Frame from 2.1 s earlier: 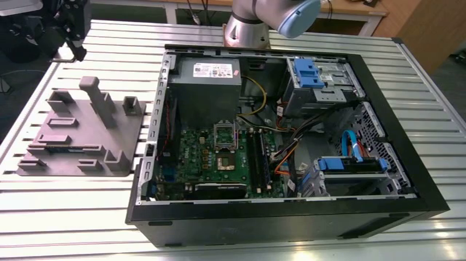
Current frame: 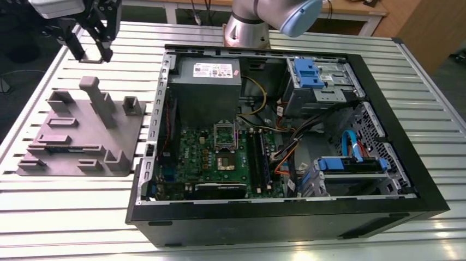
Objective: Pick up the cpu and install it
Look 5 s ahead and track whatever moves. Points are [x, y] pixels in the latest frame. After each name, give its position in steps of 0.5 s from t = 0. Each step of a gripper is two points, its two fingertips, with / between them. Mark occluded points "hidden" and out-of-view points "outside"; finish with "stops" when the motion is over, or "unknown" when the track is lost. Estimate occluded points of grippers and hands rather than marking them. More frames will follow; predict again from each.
square silver CPU chip: [92, 57] [98, 57] [107, 57] [117, 57] [122, 57] [125, 57] [125, 57] [127, 57] [130, 57] [132, 57] [135, 57]
gripper: [110, 63]/[87, 62] [117, 63]/[94, 62] [126, 63]/[103, 62] [135, 63]/[112, 62] [140, 63]/[117, 62] [141, 63]/[118, 62] [141, 63]/[118, 62] [141, 63]/[119, 62] [147, 63]/[124, 62] [153, 63]/[130, 63] [155, 63]/[132, 63]

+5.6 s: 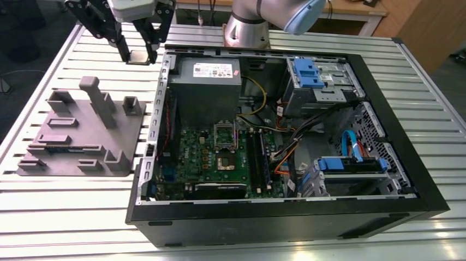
square silver CPU chip: [138, 57] [140, 57] [143, 57] [148, 57] [152, 57] [157, 57] [162, 57] [165, 58] [168, 58] stops
gripper: [155, 63]/[132, 63] [155, 63]/[132, 63] [160, 63]/[137, 63] [165, 63]/[142, 63] [168, 64]/[146, 63] [172, 64]/[149, 63] [178, 64]/[155, 63] [180, 64]/[158, 63] [183, 64]/[161, 63] stops

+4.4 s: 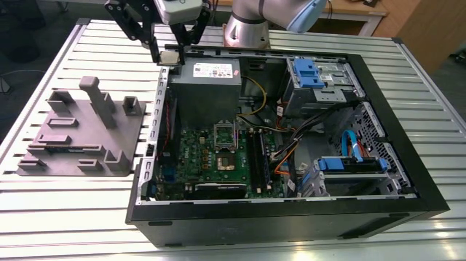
square silver CPU chip: [170, 58] [171, 58] [174, 58] [178, 59] [180, 59] [181, 59] [182, 59] [182, 59] [186, 61] [196, 63] [199, 70]
gripper: [184, 64]/[161, 63] [184, 64]/[162, 63] [189, 64]/[166, 63] [193, 64]/[170, 63] [195, 64]/[173, 63] [196, 64]/[173, 63] [196, 64]/[173, 63] [196, 64]/[174, 63] [198, 66]/[175, 65] [209, 68]/[187, 67] [214, 74]/[192, 73]

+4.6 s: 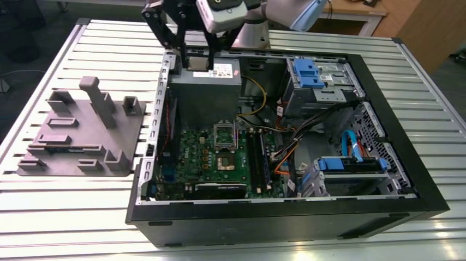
square silver CPU chip: [198, 64] [199, 71] [203, 77] [209, 81] [215, 85] [222, 89] [228, 93] stops
gripper: [211, 69]/[189, 68] [214, 75]/[192, 74] [215, 83]/[192, 82] [224, 86]/[201, 85] [233, 91]/[210, 90] [238, 96]/[216, 96] [240, 97]/[218, 96] stops

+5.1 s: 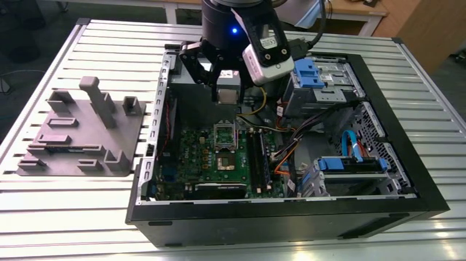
square silver CPU chip: [228, 96] [228, 99] [229, 101] [230, 103] [230, 105] [230, 109] [229, 113] [229, 116] [229, 120] [229, 123] [229, 127]
gripper: [240, 100]/[218, 99] [240, 100]/[218, 100] [240, 100]/[218, 100] [241, 106]/[219, 105] [243, 109]/[221, 108] [242, 112]/[221, 112] [242, 116]/[221, 115] [242, 119]/[221, 118] [242, 123]/[221, 122] [242, 126]/[221, 126] [242, 130]/[222, 130]

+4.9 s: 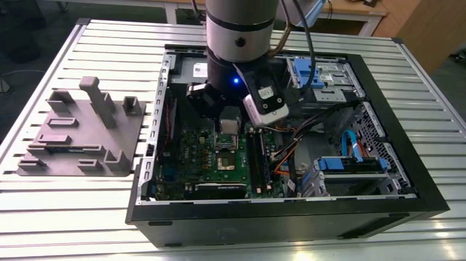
square silver CPU chip: [229, 127] [229, 130] [229, 133] [229, 136] [229, 138] [229, 139] [229, 139] [229, 140] [229, 142] stops
gripper: [242, 130]/[222, 129] [242, 132]/[222, 133] [241, 135]/[222, 136] [242, 139]/[222, 139] [242, 141]/[223, 142] [242, 142]/[223, 142] [242, 142]/[223, 142] [242, 142]/[223, 142] [241, 144]/[223, 144] stops

